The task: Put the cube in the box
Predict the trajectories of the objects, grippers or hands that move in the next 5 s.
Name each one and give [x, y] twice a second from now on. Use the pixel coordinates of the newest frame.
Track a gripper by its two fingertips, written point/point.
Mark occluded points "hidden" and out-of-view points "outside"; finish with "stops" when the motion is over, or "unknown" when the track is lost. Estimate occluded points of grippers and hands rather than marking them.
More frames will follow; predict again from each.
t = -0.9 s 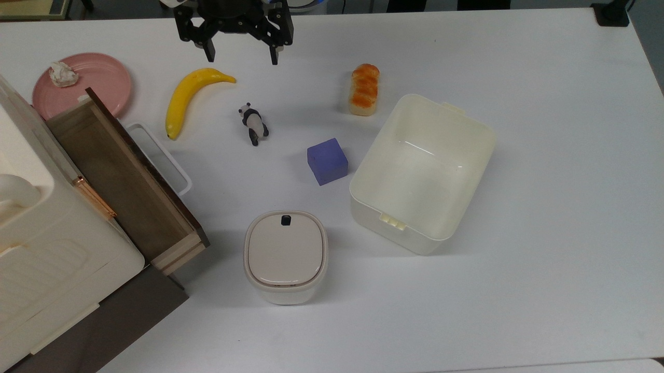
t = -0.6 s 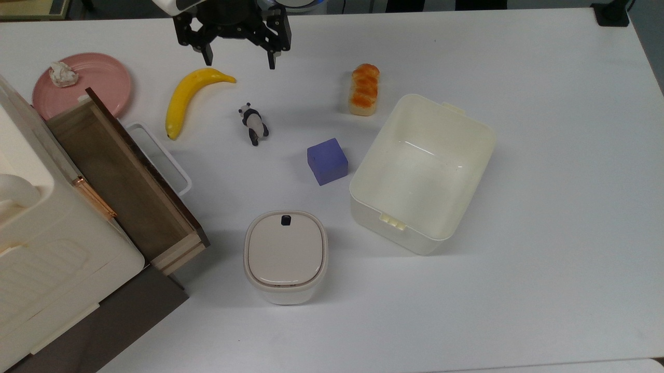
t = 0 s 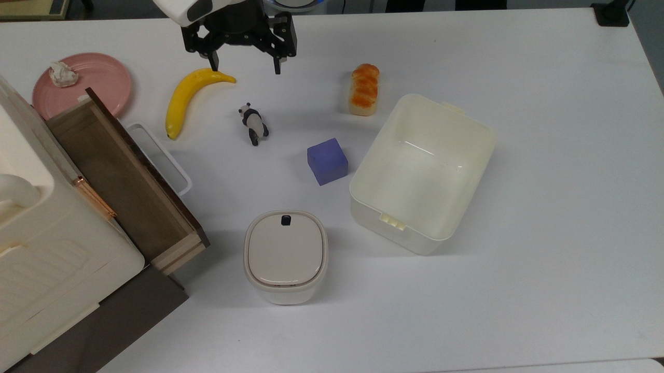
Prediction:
blue cube: [328, 162] [328, 162] [328, 162] [328, 162] [331, 162] [332, 164] [327, 152] [347, 143] [406, 152] [399, 169] [398, 189]
gripper: [216, 65]/[274, 69] [234, 79]/[290, 78] [259, 109]/[309, 97] [285, 146]/[325, 128] [301, 154]/[337, 133] [311, 171]/[342, 154] [305, 160]/[329, 146] [324, 152]/[352, 139] [386, 157]/[414, 145] [388, 171]/[432, 156] [312, 135]/[365, 128]

